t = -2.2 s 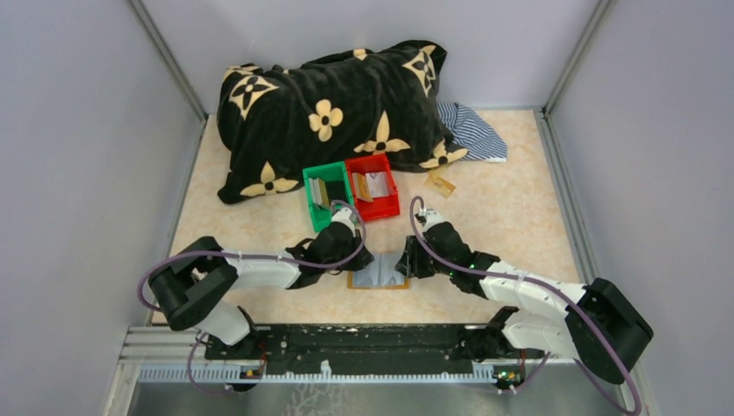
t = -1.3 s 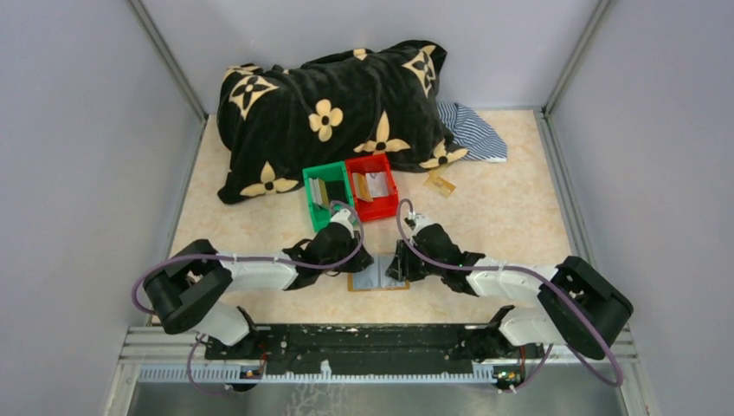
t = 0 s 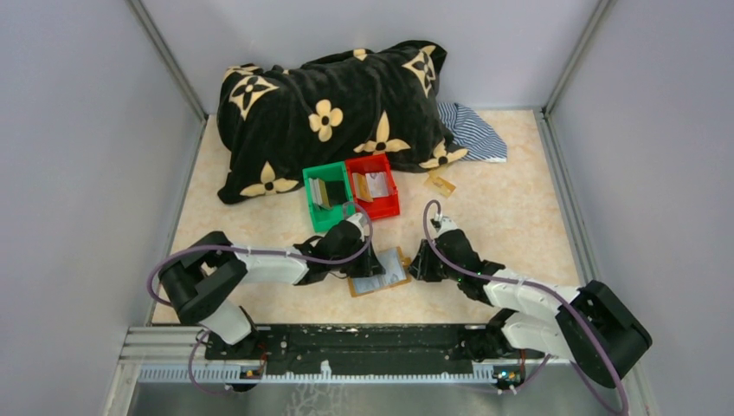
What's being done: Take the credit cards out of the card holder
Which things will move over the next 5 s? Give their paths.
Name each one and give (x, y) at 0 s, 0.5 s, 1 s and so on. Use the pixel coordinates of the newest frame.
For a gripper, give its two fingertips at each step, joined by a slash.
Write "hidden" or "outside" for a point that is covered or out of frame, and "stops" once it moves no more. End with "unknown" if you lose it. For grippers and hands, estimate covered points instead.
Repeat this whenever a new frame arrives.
tan card holder with grey sleeves: (378, 271) (379, 271) (377, 272) (374, 272) (371, 272) (370, 272) (369, 273) (362, 274) stops
robot's left gripper: (380, 271)/(385, 271) (382, 271)/(386, 271) (381, 271)/(385, 271) (371, 272)/(375, 272) (355, 277)/(359, 277) (358, 276)/(361, 276) (359, 275)/(362, 276) (350, 278)/(354, 278) (351, 277)/(354, 277) (342, 278)/(346, 278) (327, 277)/(331, 277)
robot's right gripper: (408, 269)/(413, 269) (407, 266)/(412, 266) (405, 265)/(409, 265) (398, 265)/(403, 265) (401, 268)/(406, 267) (395, 279)/(399, 279) (383, 275)/(387, 274) (370, 277)/(375, 276) (356, 273)/(360, 271) (356, 277)/(361, 275) (362, 275)/(366, 274)

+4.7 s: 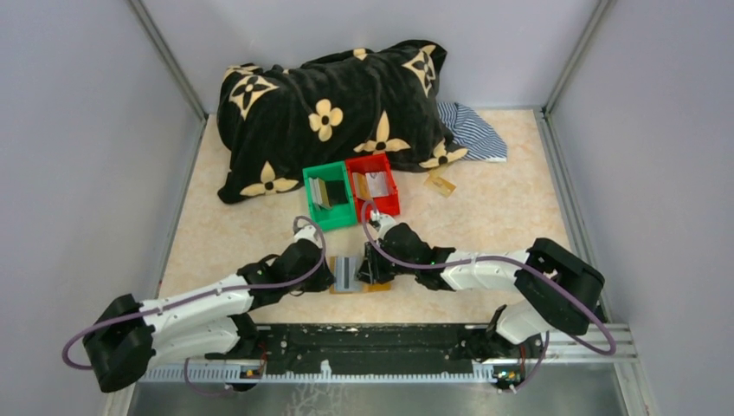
tan card holder with grey sleeves: (360, 275) (360, 275) (360, 275) (360, 275) (366, 275) (369, 275) (373, 269) stops
grey card with black stripe: (351, 274) (352, 274) (352, 274) (352, 274) (358, 273) (364, 271) (373, 268) (374, 262) (374, 255) stops
robot's left gripper: (331, 279)/(335, 279) (335, 276)/(339, 276) (354, 267)/(358, 267) (339, 279)/(343, 279) (346, 275)/(349, 275) (347, 274)/(350, 274) (352, 272)/(355, 272) (351, 270)/(355, 270) (352, 254)/(366, 263) (362, 258)/(371, 267) (366, 255)/(368, 257)
robot's right gripper: (357, 276)/(361, 275) (368, 270)/(371, 269) (371, 267)/(376, 266) (358, 276)/(366, 274) (358, 279)/(366, 277) (367, 278)/(367, 278) (379, 272)/(379, 272) (398, 267)/(398, 267) (383, 261)/(383, 261) (378, 260)/(378, 260) (377, 262)/(377, 262)

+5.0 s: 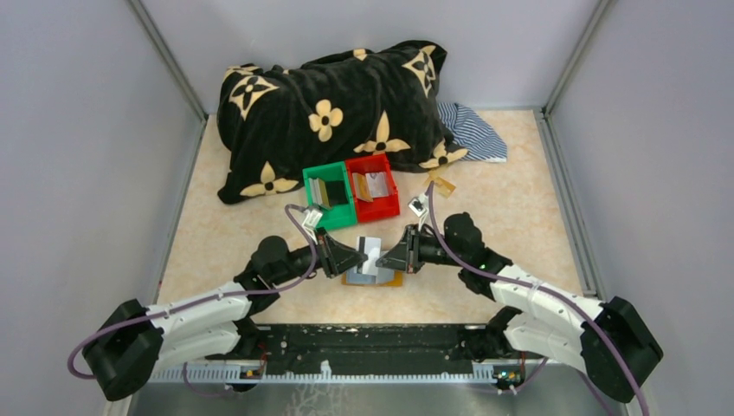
grey card with black stripe: (368, 255) (375, 236) (373, 186) (378, 179) (378, 185) (379, 191) stops
robot's left gripper: (367, 255)/(367, 256) (373, 235)/(373, 235) (374, 185)/(374, 185) (377, 174)/(377, 174) (371, 180)/(371, 180) (369, 182)/(371, 181) (375, 167)/(378, 167) (364, 191)/(385, 194) (348, 256)/(365, 264) (335, 266)/(355, 273) (337, 271)/(357, 276)
robot's right gripper: (377, 262)/(377, 262) (382, 255)/(383, 254) (394, 251)/(395, 251) (398, 255)/(400, 255) (399, 253)/(401, 253) (401, 253)/(402, 253) (401, 253)/(402, 253) (404, 253)/(409, 251) (376, 246)/(383, 243) (371, 264)/(379, 261) (369, 269)/(377, 267)

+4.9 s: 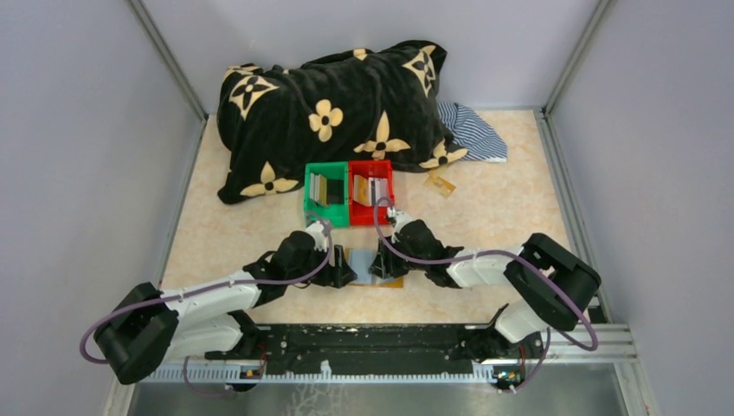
robot's left gripper: (337, 271)/(357, 276) (339, 266)/(357, 271) (344, 258)/(361, 263) (349, 268)/(366, 271) (352, 270)/(368, 273) (355, 269)/(371, 272) (363, 266)/(378, 270) (376, 266)/(387, 269) (385, 260)/(396, 263) (400, 266)/(411, 268) (390, 244)/(403, 249)
robot's right gripper: (370, 270)/(378, 267) (371, 269)/(371, 269) (374, 268)/(374, 268) (380, 264)/(380, 264) (384, 270)/(384, 270) (378, 269)/(378, 269) (377, 269)/(377, 269) (387, 267)/(387, 267) (401, 254)/(401, 254) (407, 260)/(407, 260) (398, 261)/(398, 261)

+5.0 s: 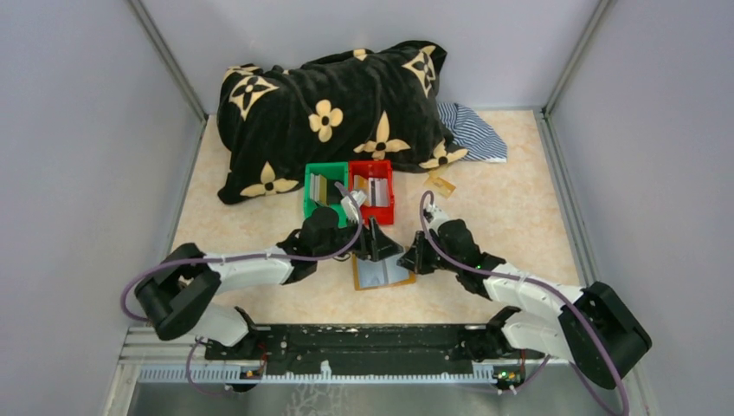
robot's left gripper: (390, 244)/(403, 249) (352, 267)/(371, 265) (353, 268)/(372, 265) (356, 264)/(375, 261) (362, 265)/(380, 263) (363, 263)/(382, 262) (357, 259)/(376, 258) (364, 262)/(382, 261) (368, 262)/(386, 261) (372, 261)/(390, 260) (373, 258)/(390, 257)

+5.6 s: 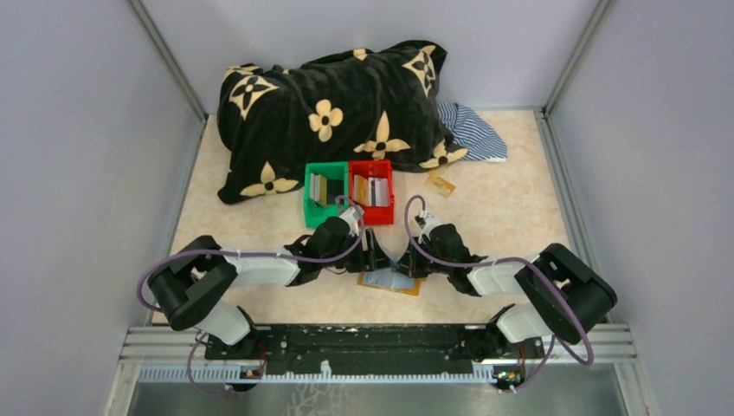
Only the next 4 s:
robot's left gripper: (377, 265)/(394, 265) (384, 263)/(400, 263) (397, 272)/(412, 272) (402, 270)/(416, 272) (371, 264)/(388, 266) (354, 264)/(371, 265) (366, 259)/(382, 261) (372, 269)/(387, 270) (375, 270)/(389, 272)
robot's right gripper: (394, 268)/(394, 268) (400, 268)/(400, 268) (417, 256)/(417, 256) (415, 258)/(415, 258) (399, 268)/(399, 268) (387, 270)/(394, 270) stops

